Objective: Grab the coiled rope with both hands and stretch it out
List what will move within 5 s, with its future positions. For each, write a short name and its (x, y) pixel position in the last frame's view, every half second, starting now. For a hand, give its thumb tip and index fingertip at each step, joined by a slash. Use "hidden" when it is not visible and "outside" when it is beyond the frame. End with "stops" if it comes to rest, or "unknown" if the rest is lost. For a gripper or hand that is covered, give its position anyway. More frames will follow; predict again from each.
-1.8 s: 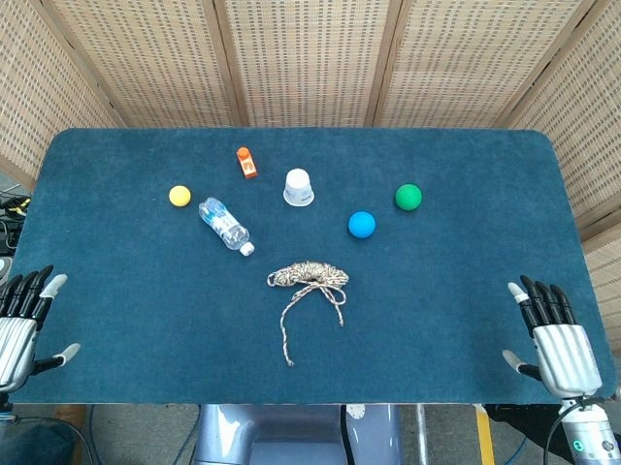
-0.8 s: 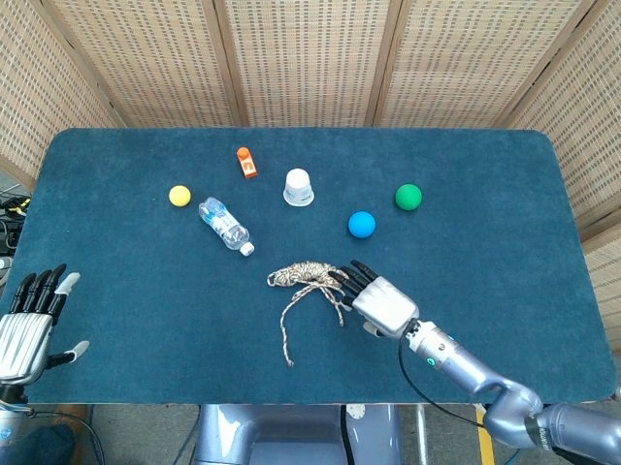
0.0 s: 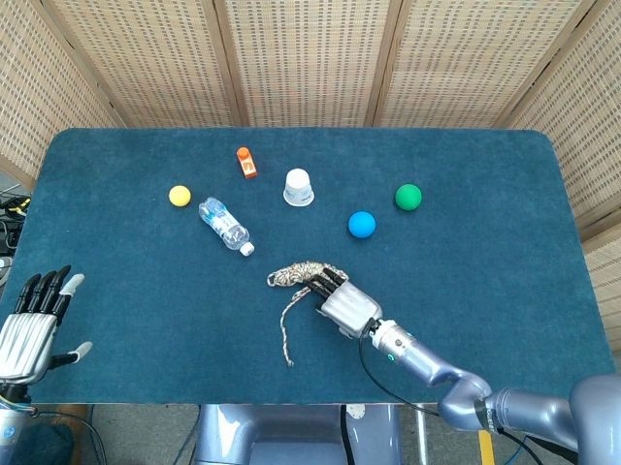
left robot hand: (90, 344)/(82, 276) (91, 344)/(84, 275) (92, 344)/(85, 276) (96, 345)/(90, 277) (117, 344)/(122, 279) (198, 337)/(223, 300) (242, 342)/(267, 317) (262, 345)/(286, 324) (270, 348)/(293, 330) (277, 351)/(297, 336) (284, 349)/(300, 337)
right robot hand: (341, 328)/(319, 309) (338, 320)/(327, 309) (337, 318)/(329, 309) (337, 315)/(328, 307) (336, 313)/(327, 305) (335, 312)/(326, 303) (335, 311)/(326, 302) (339, 308)/(330, 299) (341, 307)/(333, 298) stops

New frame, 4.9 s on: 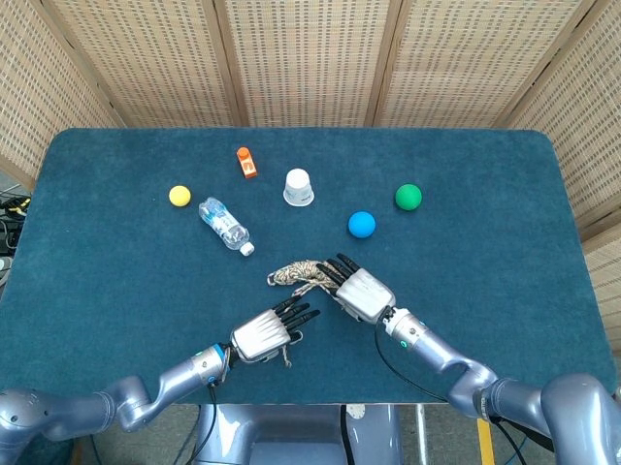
coiled speckled beige rope: (308, 281) (309, 281) (310, 281) (310, 281) (310, 281) (311, 281) (312, 281) (310, 281) (300, 281) (298, 288) (298, 289)
left robot hand: (281, 350)/(300, 337) (291, 349)/(303, 339) (291, 350)/(304, 340) (291, 350)/(304, 340) (288, 347)/(300, 337) (281, 341)/(291, 331) (247, 317)/(256, 306) (189, 287)/(196, 274) (148, 279)/(154, 266) (146, 287)/(156, 259) (131, 298)/(136, 241)
right robot hand: (343, 307)/(336, 297) (345, 308)/(338, 298) (347, 307)/(341, 297) (347, 307)/(341, 297) (349, 306)/(342, 296) (352, 304)/(345, 294) (361, 297)/(354, 287) (380, 286)/(373, 275) (414, 281)/(407, 270) (424, 286)/(408, 258) (446, 296)/(428, 238)

